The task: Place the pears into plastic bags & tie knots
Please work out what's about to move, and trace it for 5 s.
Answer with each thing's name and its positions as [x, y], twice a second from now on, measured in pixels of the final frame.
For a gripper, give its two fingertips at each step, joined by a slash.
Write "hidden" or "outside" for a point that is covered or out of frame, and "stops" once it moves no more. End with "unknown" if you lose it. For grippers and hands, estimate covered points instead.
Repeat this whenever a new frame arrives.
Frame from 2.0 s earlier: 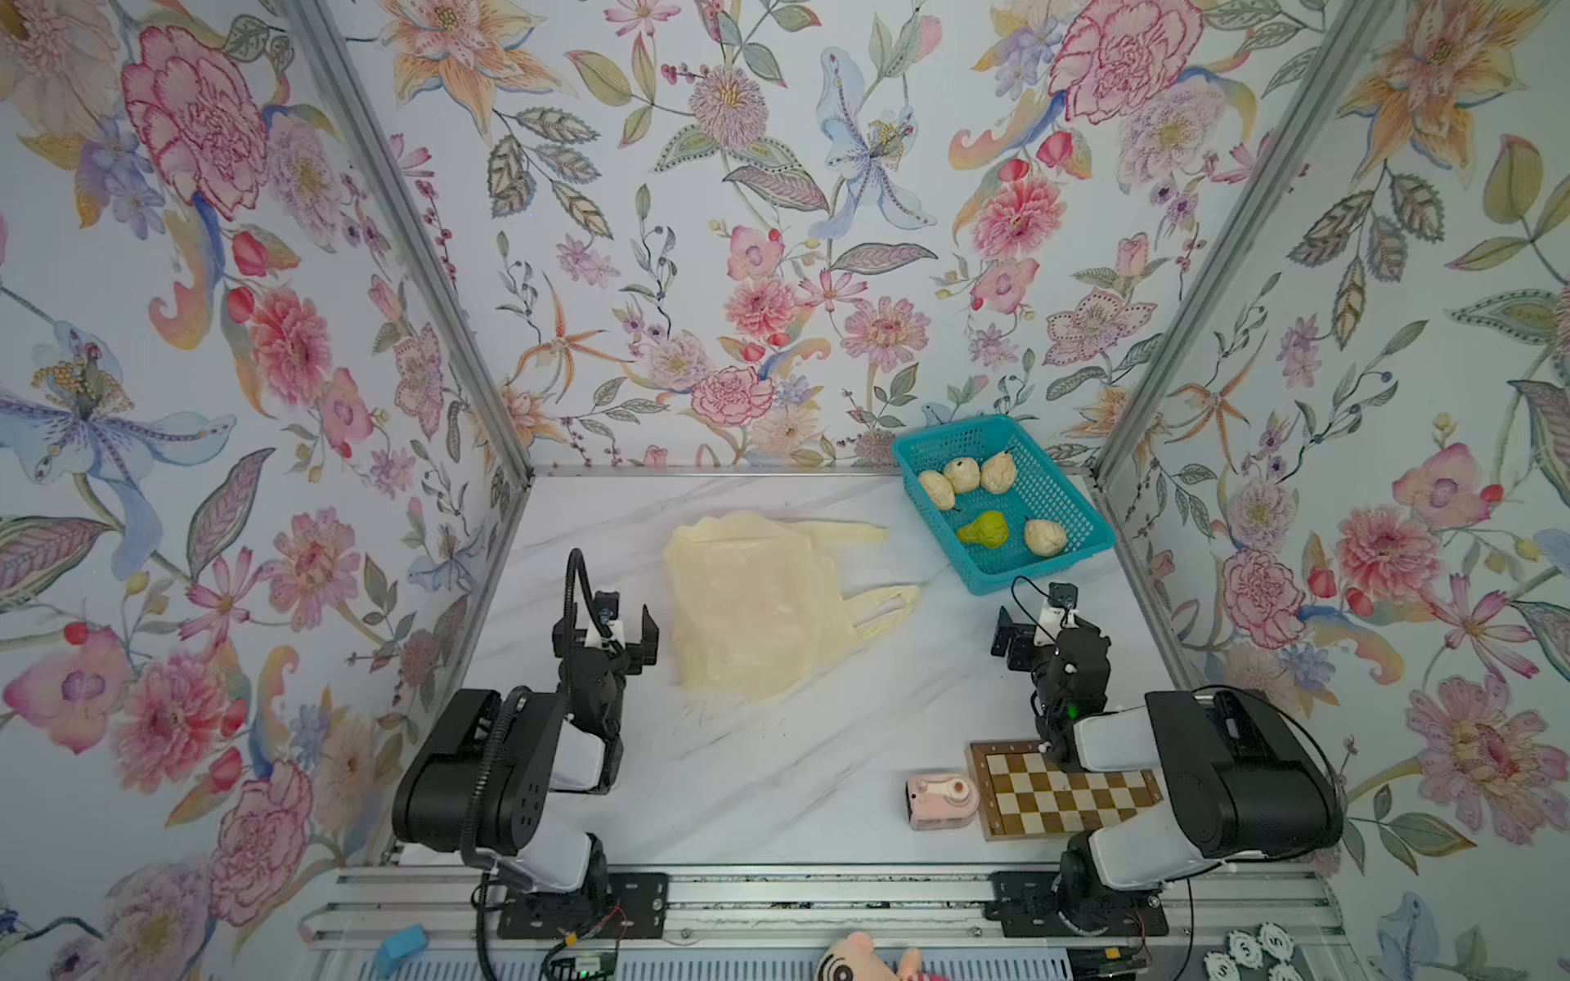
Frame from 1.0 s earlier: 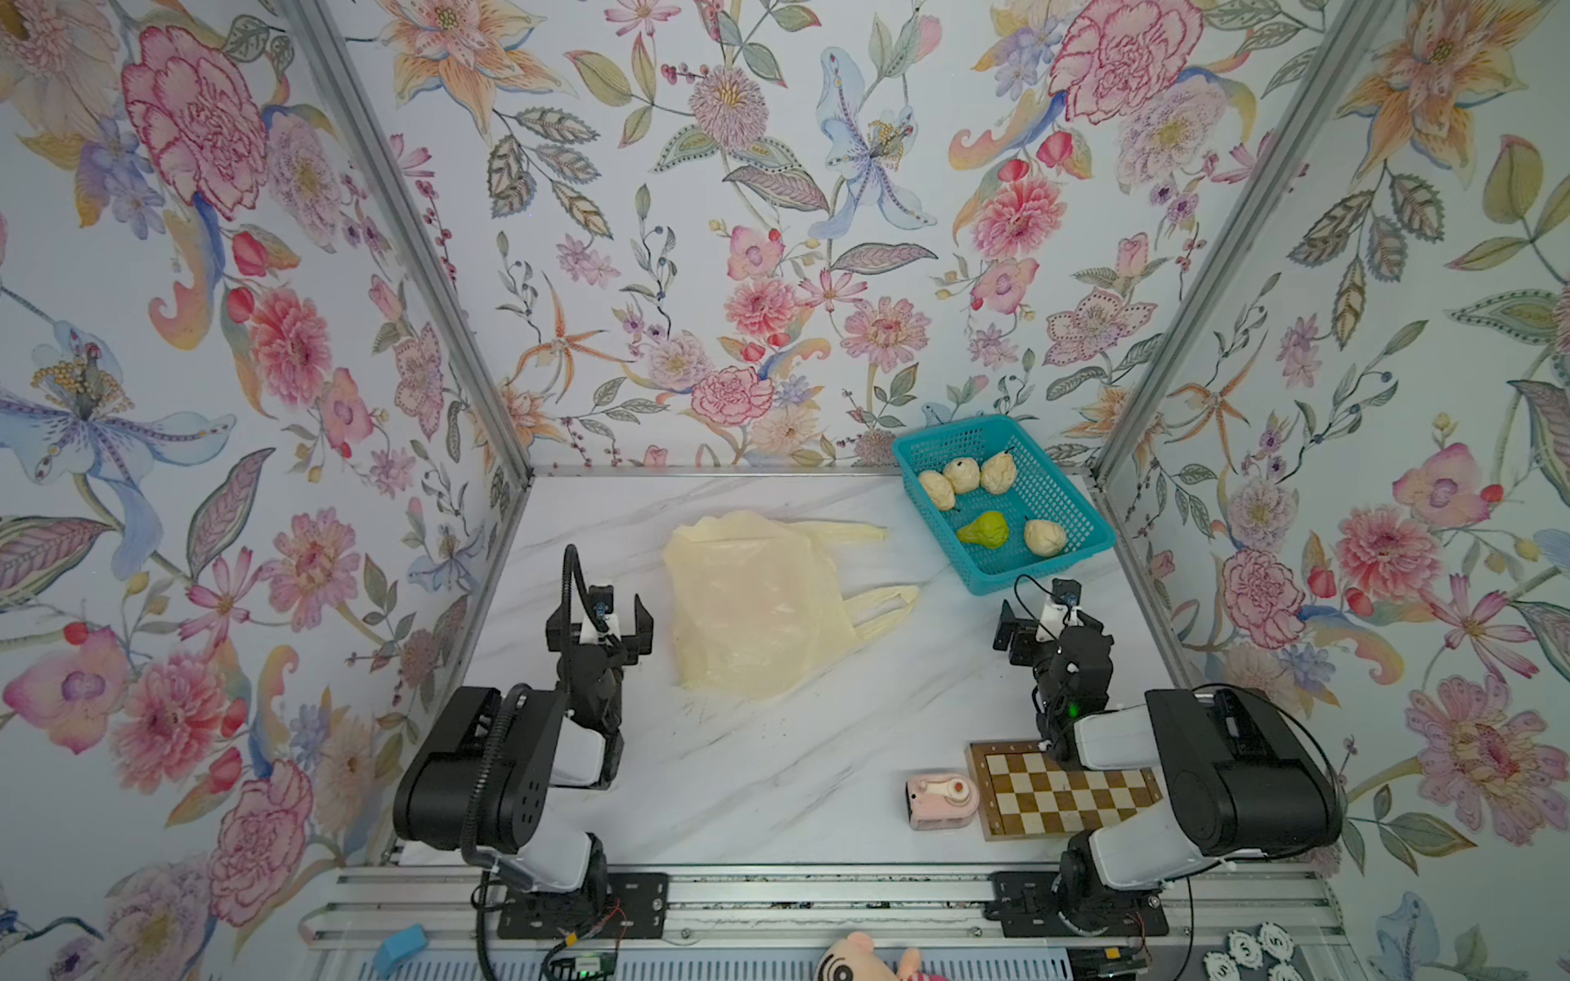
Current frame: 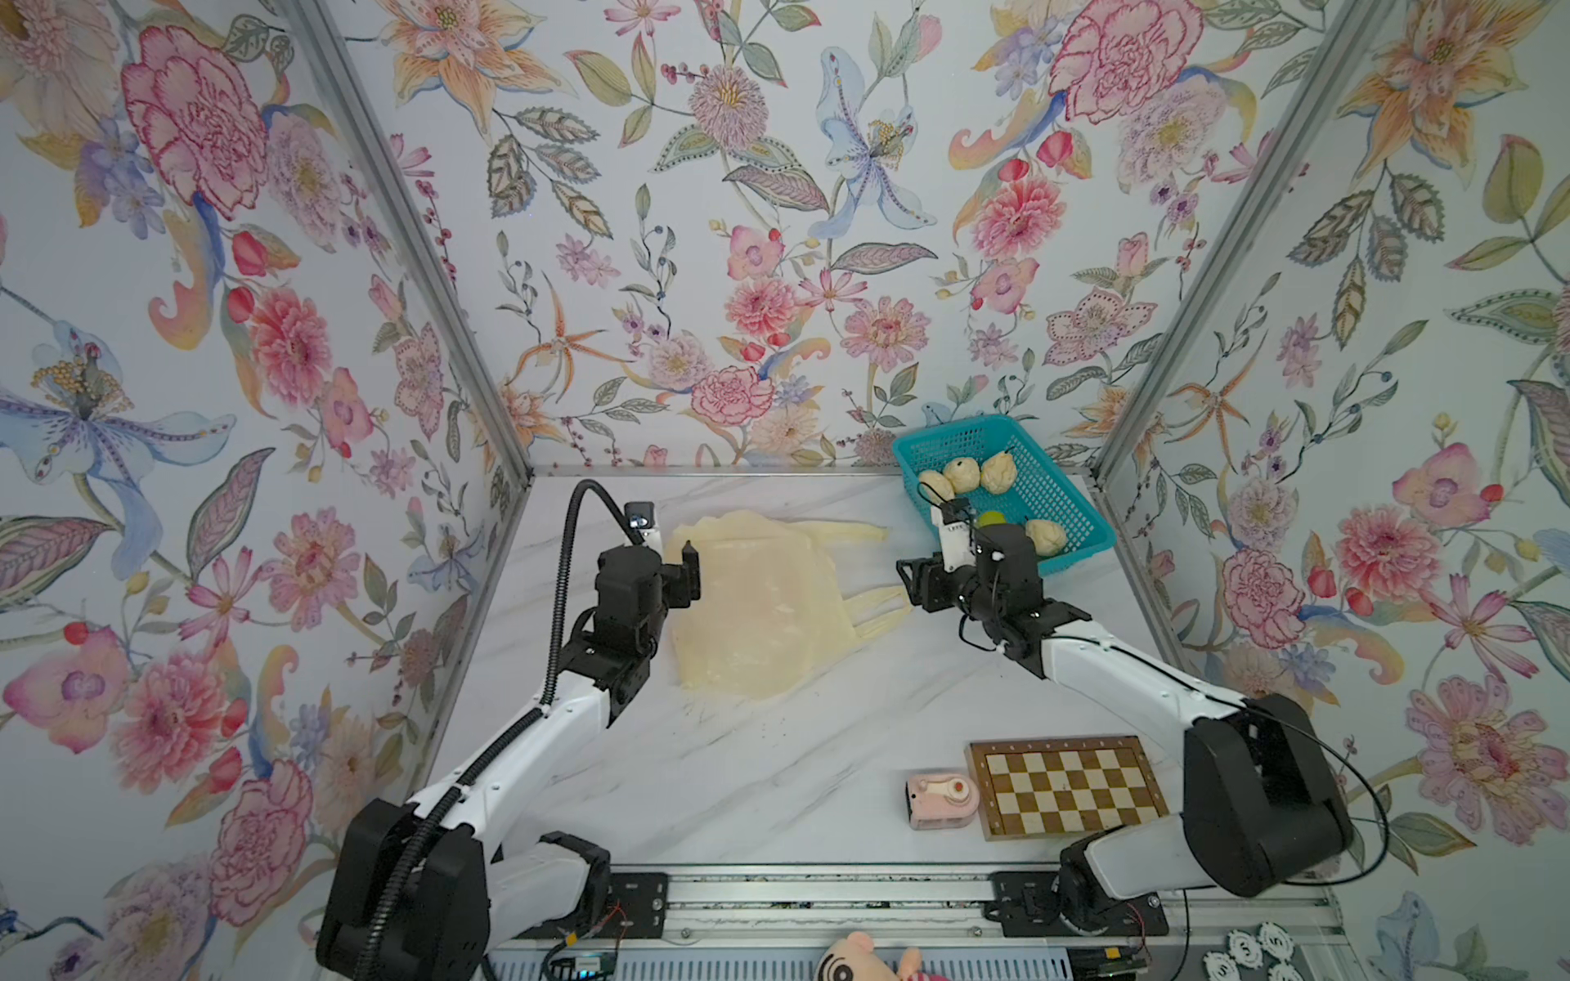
pale yellow plastic bag: [761, 603] [761, 608] [736, 623] [736, 623] [741, 611] [754, 605] [767, 599] [780, 594] [780, 581] [775, 574] [794, 562]
robot's left gripper: [633, 546]/[687, 545] [716, 568]/[762, 577] [768, 582]/[806, 598] [751, 616]/[796, 648] [767, 606]/[771, 608] [738, 524]/[740, 524] [762, 548]/[763, 547] [757, 546]/[757, 546] [756, 537]/[756, 537] [751, 530]/[751, 530] [740, 529]/[740, 529]
robot's right gripper: [899, 563]/[933, 555] [865, 613]/[883, 607] [830, 671]/[845, 667] [915, 632]/[936, 636] [972, 611]/[1000, 618] [938, 617]/[965, 628] [846, 595]/[868, 617] [854, 619]/[875, 653] [827, 626]/[842, 661] [821, 611]/[827, 628] [871, 572]/[871, 572]

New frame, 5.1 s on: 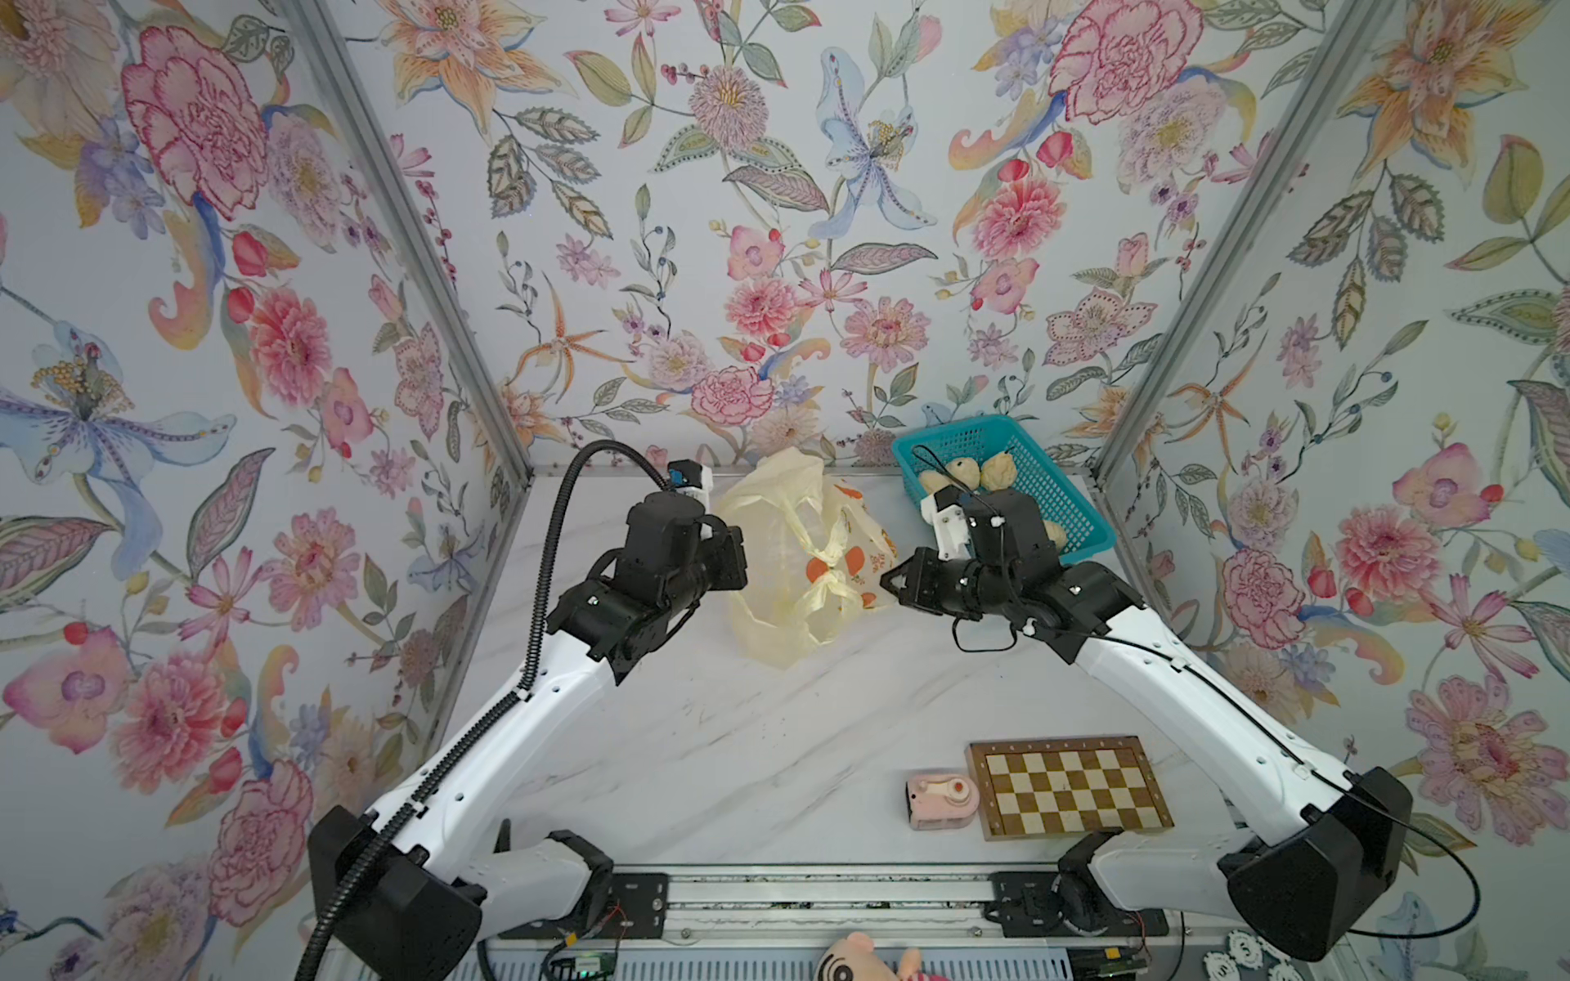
pale yellow plastic bag: [797, 559] [812, 640] [816, 640] [823, 643] [827, 641] [830, 638] [834, 638] [838, 638] [839, 639] [827, 643] [811, 638]
robot's left gripper: [737, 537]/[737, 537] [718, 614]/[718, 614] [746, 622]/[749, 623] [752, 623]/[755, 624] [749, 609]/[769, 618] [768, 532]/[806, 560] [805, 537]/[812, 544] [818, 548]/[818, 548] [808, 558]/[808, 558] [779, 548]/[779, 548] [729, 544]/[761, 554]
robot's right gripper: [880, 579]/[880, 579] [924, 631]/[924, 631] [880, 626]/[904, 619] [863, 575]/[888, 548] [857, 550]/[858, 549] [864, 546]/[864, 546] [867, 557]/[872, 550] [850, 558]/[860, 534] [872, 525]/[872, 525] [880, 557]/[880, 557] [863, 546]/[863, 546]

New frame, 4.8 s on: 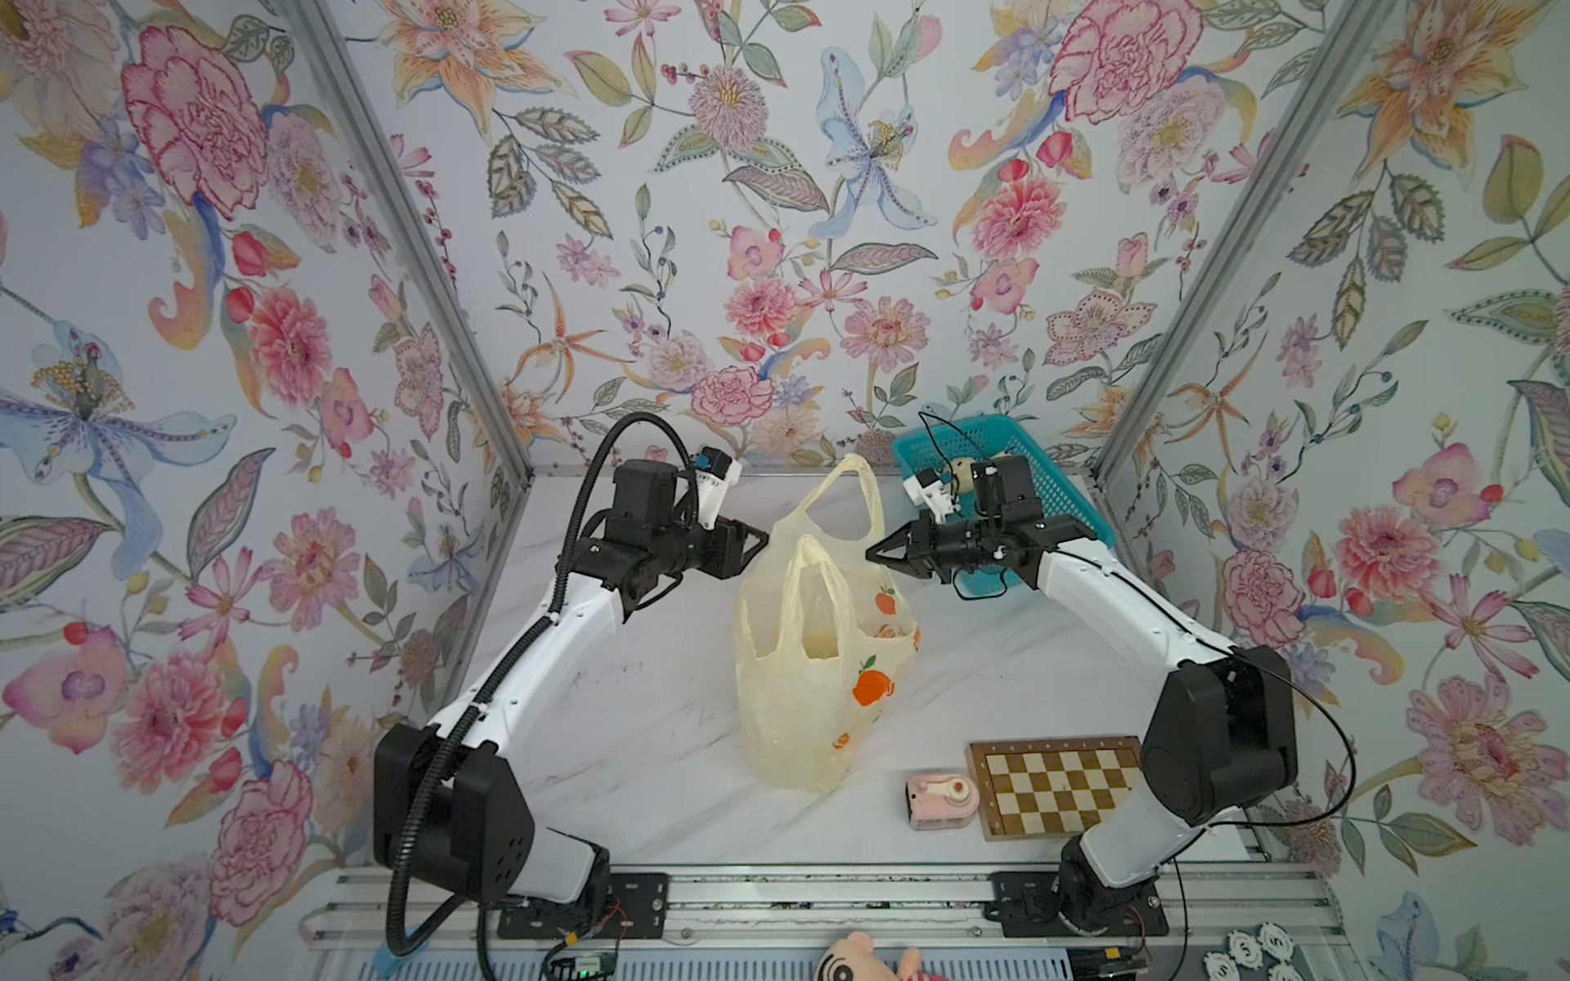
pale yellow plastic bag: [819, 645] [795, 625] stops
green pear: hidden hidden hidden hidden [987, 528] [993, 511] [954, 519] [849, 610] [836, 632] [821, 638] [817, 638]
robot's left gripper: [745, 531]/[768, 539] [718, 584]/[741, 591] [727, 574]/[727, 574] [744, 572]/[744, 572] stops
robot's right gripper: [868, 554]/[868, 554] [863, 537]/[863, 537] [901, 503]/[924, 518] [989, 485]/[1028, 502] [971, 515]/[1004, 529] [988, 505]/[1010, 513] [956, 514]/[980, 515] [829, 601]/[855, 594] [817, 645]/[856, 635] [894, 536]/[931, 535] [1006, 511]/[1043, 523]

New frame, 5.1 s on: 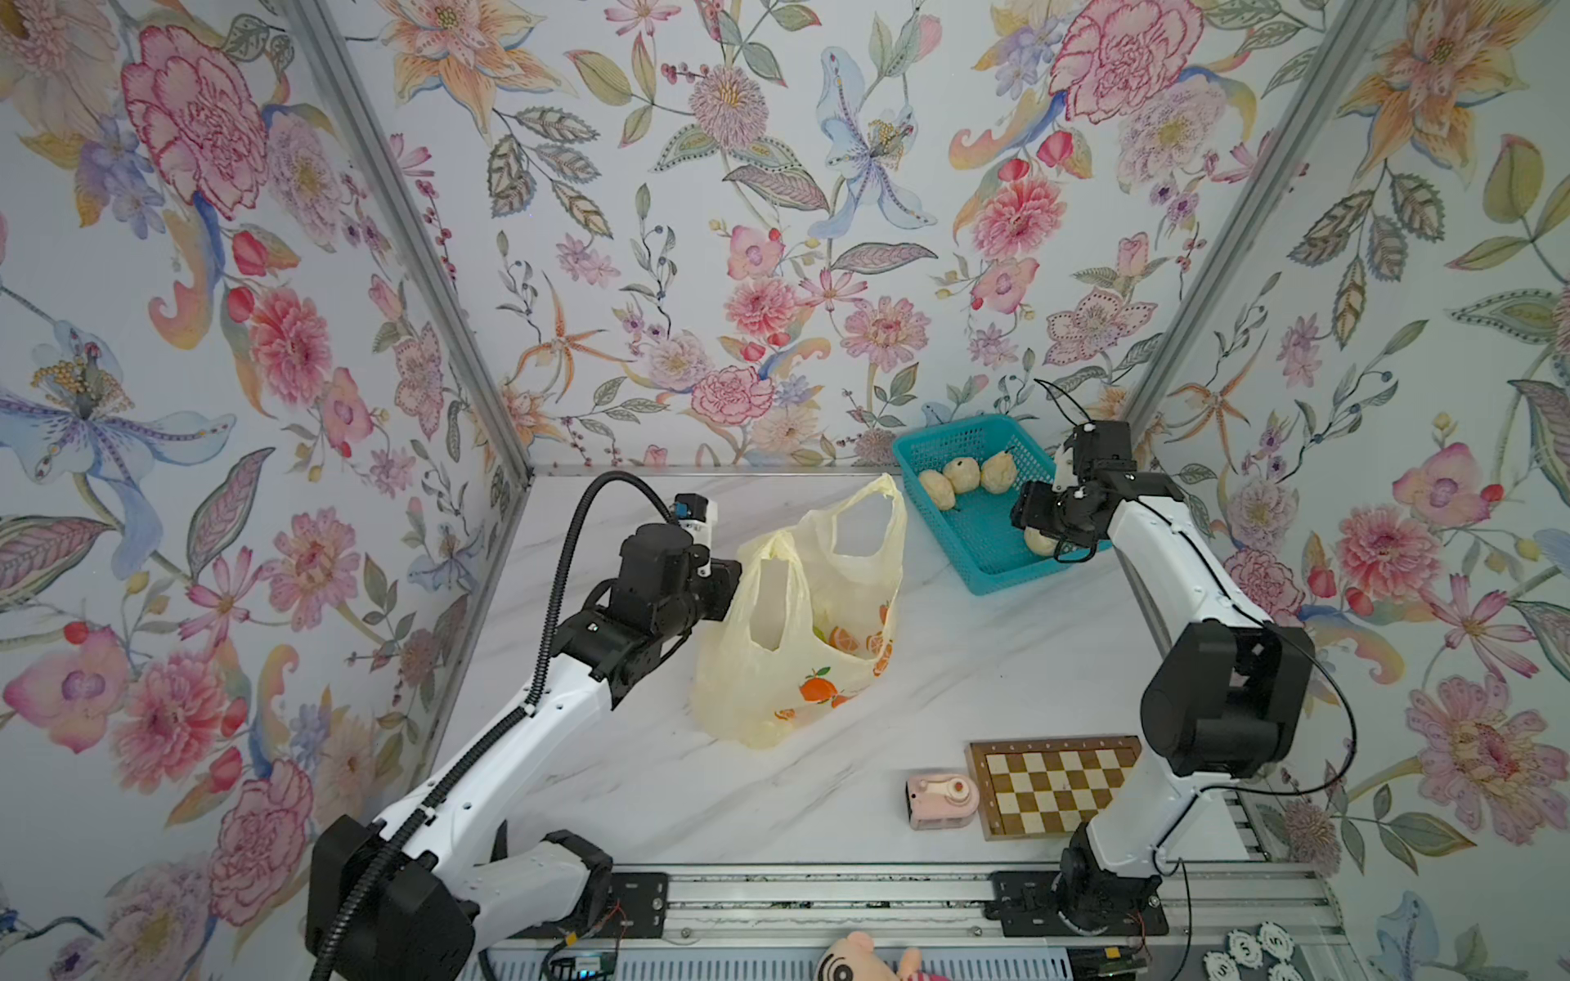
cream pear: [1045, 535] [1033, 535] [1022, 525] [992, 502] [914, 553] [847, 615] hidden hidden hidden hidden hidden
robot's right gripper: [1013, 513]/[1050, 525] [1017, 519]/[1058, 531] [1006, 522]/[1035, 529] [971, 485]/[1001, 491] [885, 564]/[910, 552] [809, 619]/[837, 608] [786, 652]/[819, 635] [873, 549]/[903, 544] [949, 494]/[979, 510] [937, 473]/[968, 501] [918, 474]/[945, 502]

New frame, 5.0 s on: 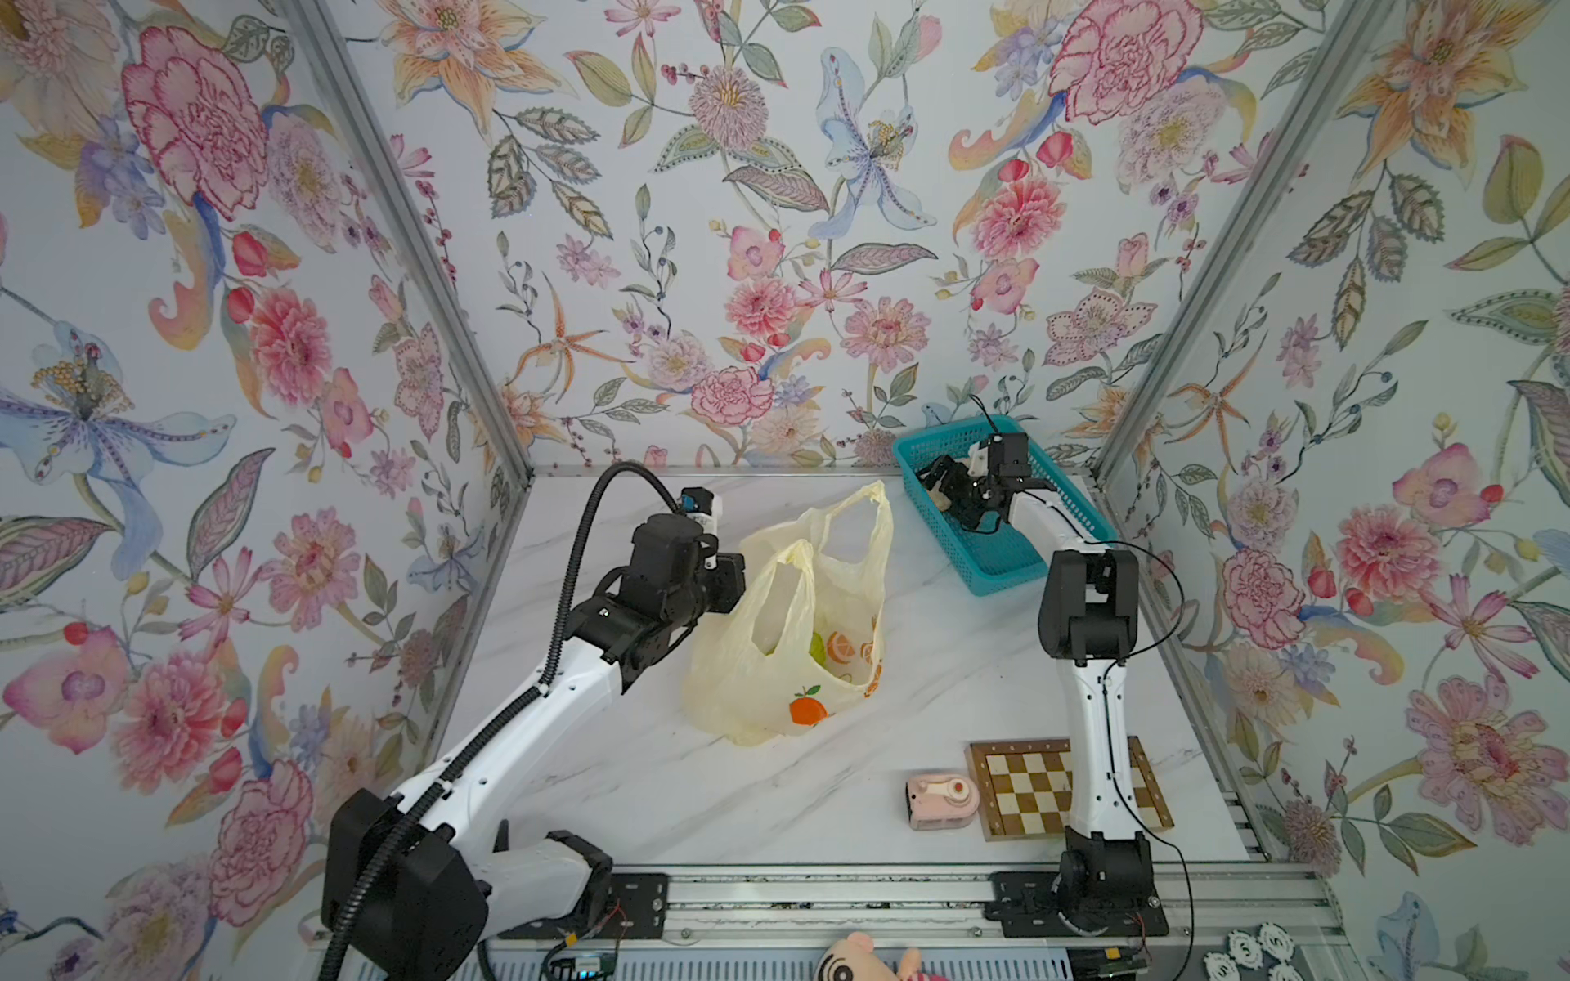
cream pear: [937, 488] [935, 483] [932, 486] [937, 488] [941, 488] [967, 517] [976, 507] [915, 544] [836, 638] hidden hidden
robot's right gripper: [918, 474]/[945, 502] [926, 480]/[945, 498] [950, 445]/[969, 459] [923, 471]/[955, 496] [923, 477]/[941, 491] [946, 519]/[966, 533] [964, 501]/[987, 514] [901, 537]/[923, 533] [807, 626]/[834, 614] [816, 609]/[857, 593] [939, 493]/[983, 497]

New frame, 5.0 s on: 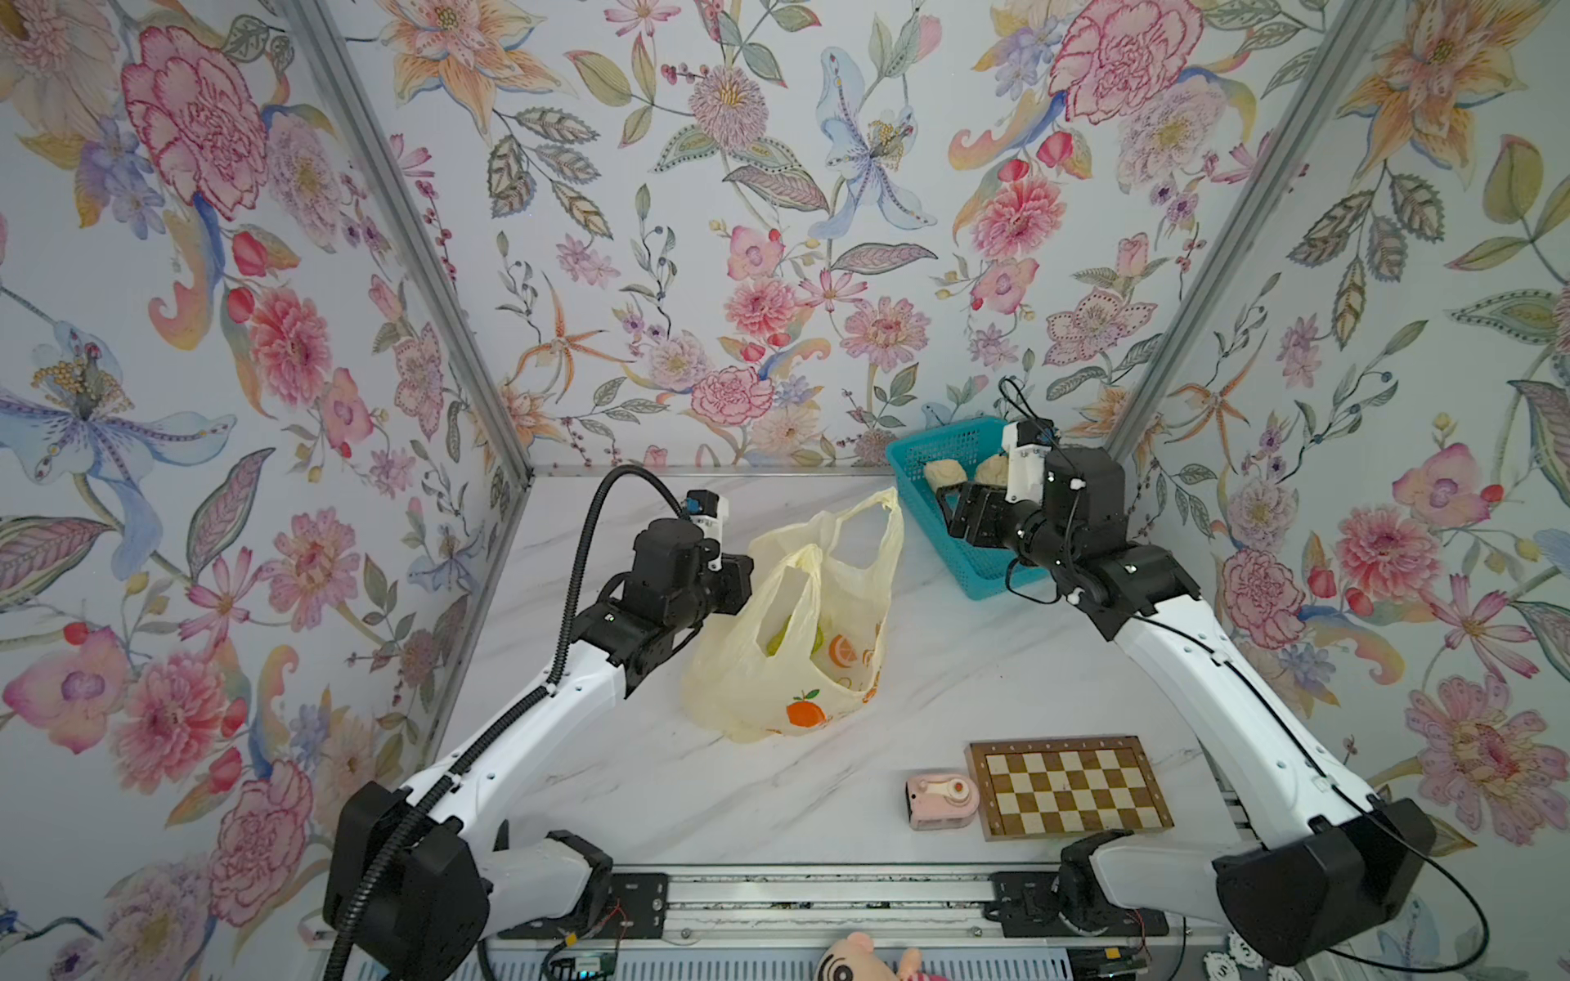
cream pear: [945, 476] [945, 476] [942, 476] [939, 476] [952, 486] [924, 543] [895, 601] hidden hidden hidden hidden
robot's right gripper: [939, 493]/[983, 497] [955, 464]/[982, 495] [948, 455]/[962, 498] [945, 456]/[955, 487] [955, 468]/[968, 494] [956, 486]/[984, 496] [875, 605]/[908, 585] [802, 645]/[837, 617] [825, 613]/[863, 582] [926, 510]/[970, 502] [979, 466]/[1020, 477]

